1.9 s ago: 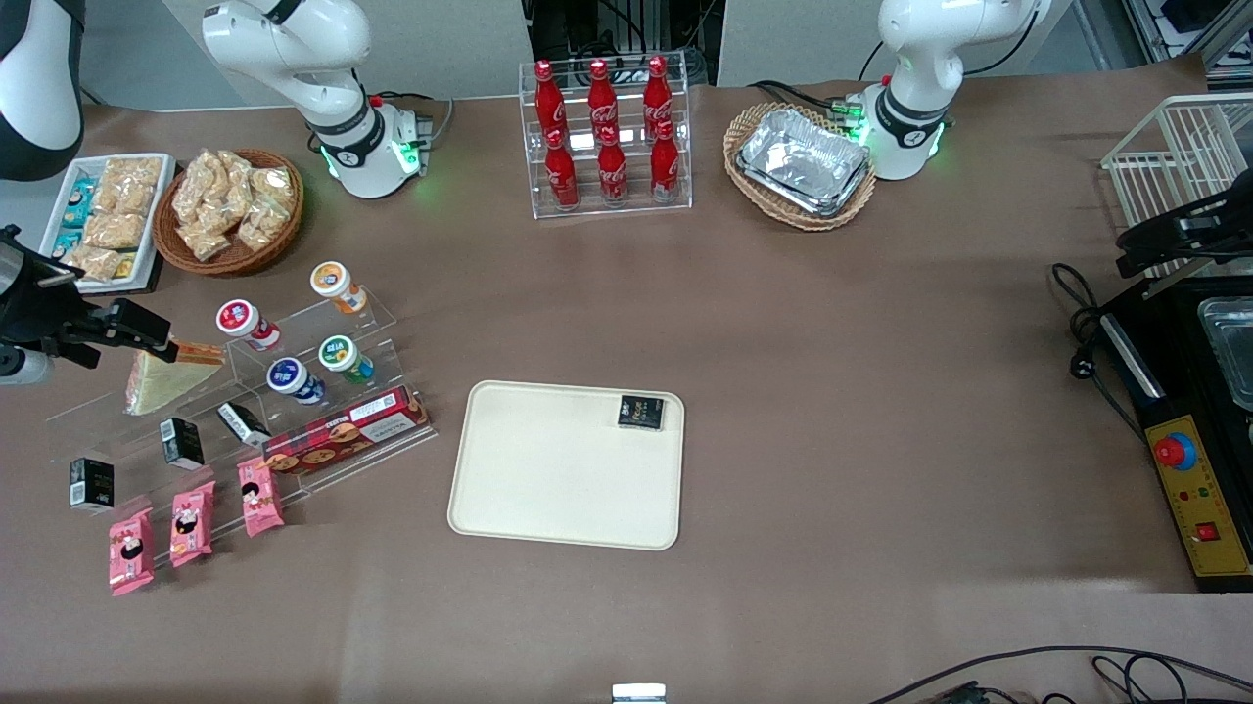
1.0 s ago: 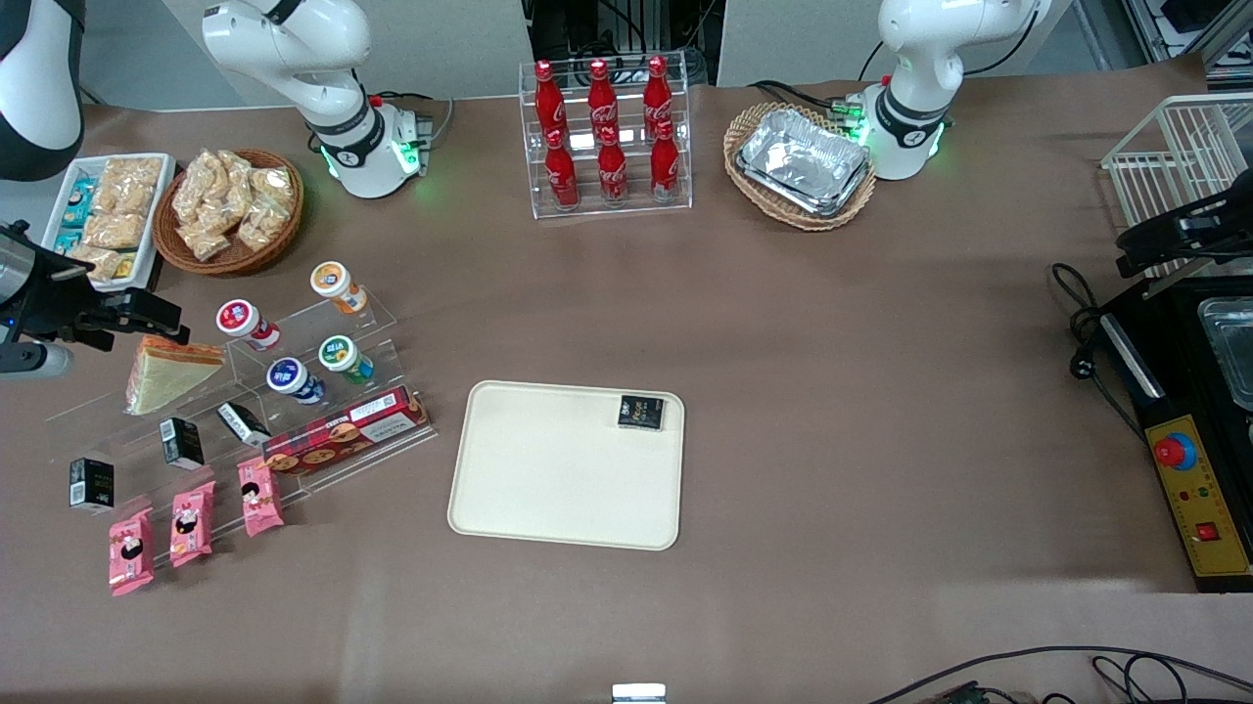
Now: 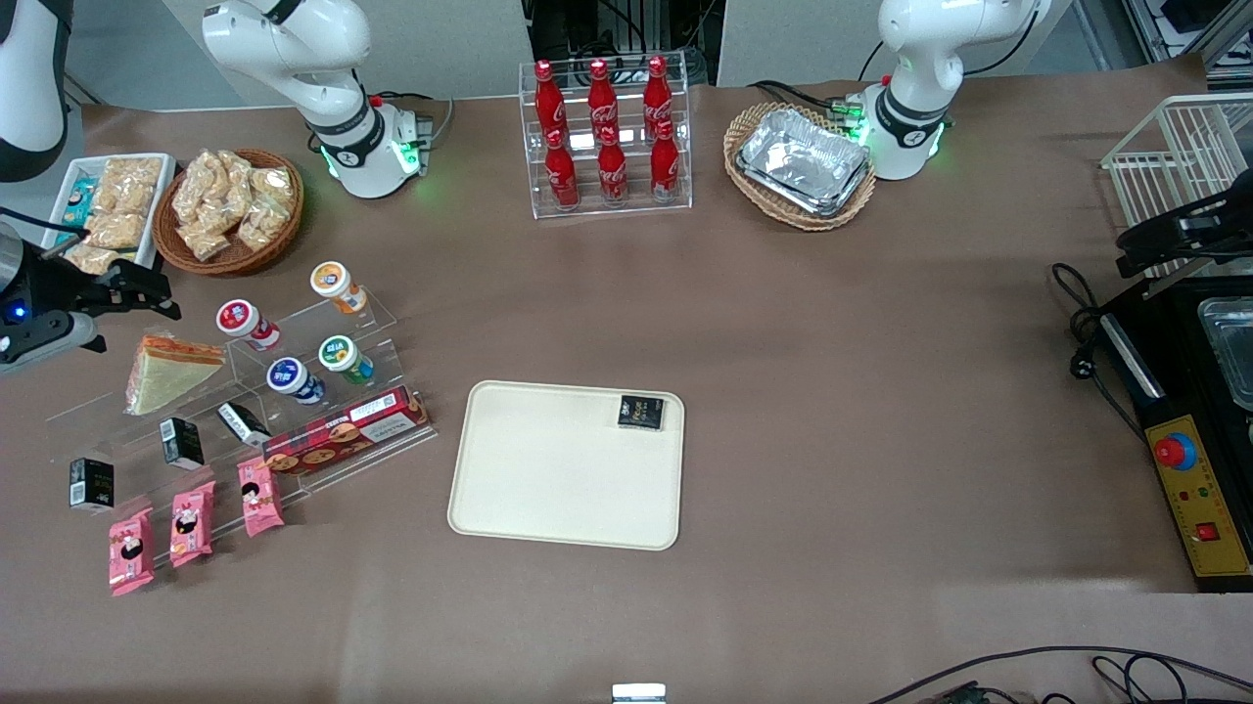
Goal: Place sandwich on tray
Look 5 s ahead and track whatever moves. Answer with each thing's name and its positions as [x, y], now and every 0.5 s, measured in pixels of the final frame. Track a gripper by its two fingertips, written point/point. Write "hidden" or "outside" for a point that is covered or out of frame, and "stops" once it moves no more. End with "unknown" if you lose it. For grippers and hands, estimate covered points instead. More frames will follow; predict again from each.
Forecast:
black robot gripper: [178, 315]/[166, 289] [155, 335]/[155, 295] [132, 355]/[144, 300] [110, 374]/[133, 306] [120, 380]/[126, 319] [124, 386]/[122, 330] [132, 386]/[125, 340] [138, 387]/[130, 350] [147, 393]/[137, 365] stops

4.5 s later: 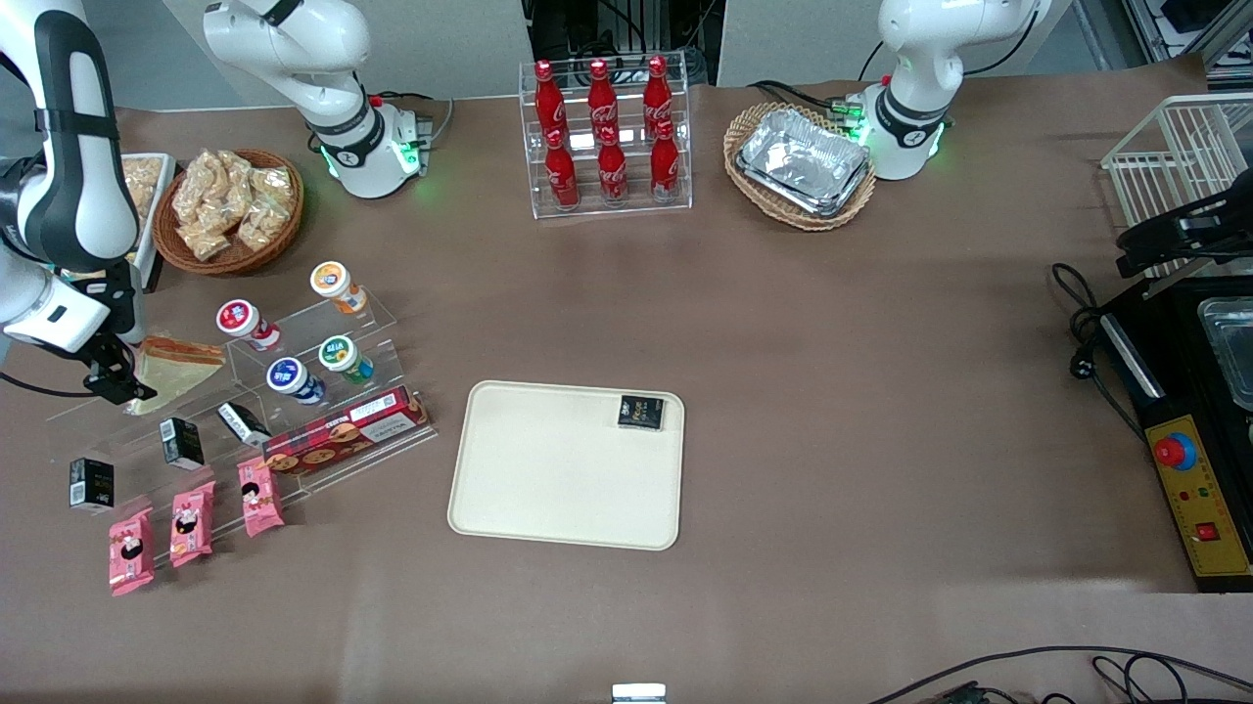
wrapped triangular sandwich: [170, 372] [170, 372] [170, 373] [152, 378] [120, 383] [146, 388] [262, 416] [416, 443] [532, 471] [550, 502] [554, 505]
black robot gripper: [153, 397]/[143, 372] [153, 394]/[145, 370] [153, 390]/[148, 368] [130, 393]/[127, 364] [91, 399]/[90, 359] [104, 400]/[110, 361] [217, 423]/[233, 385] [386, 451]/[402, 420] [513, 479]/[524, 455] [546, 510]/[554, 491] [550, 514]/[558, 493]

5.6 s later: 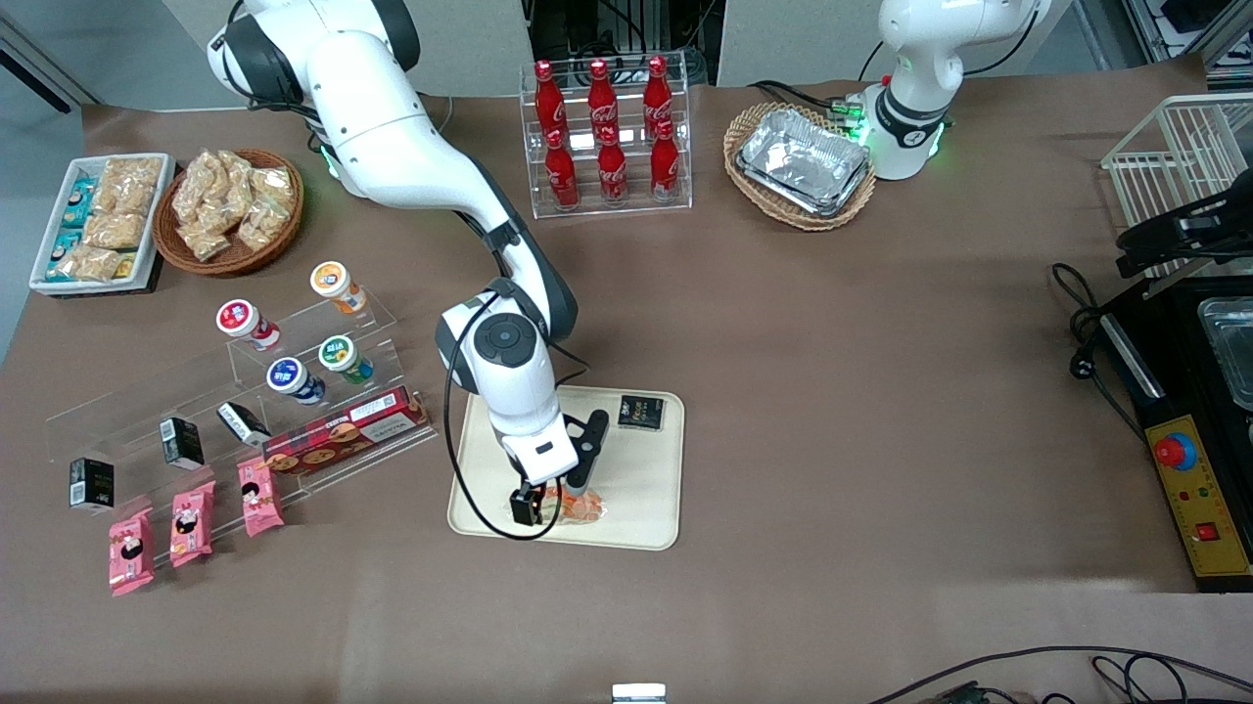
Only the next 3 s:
black robot gripper: [548, 518]/[558, 489] [494, 468]/[511, 435] [387, 408]/[394, 379] [271, 346]/[267, 322] [137, 352]/[127, 333] [139, 358]/[130, 336] [165, 356]/[157, 332]

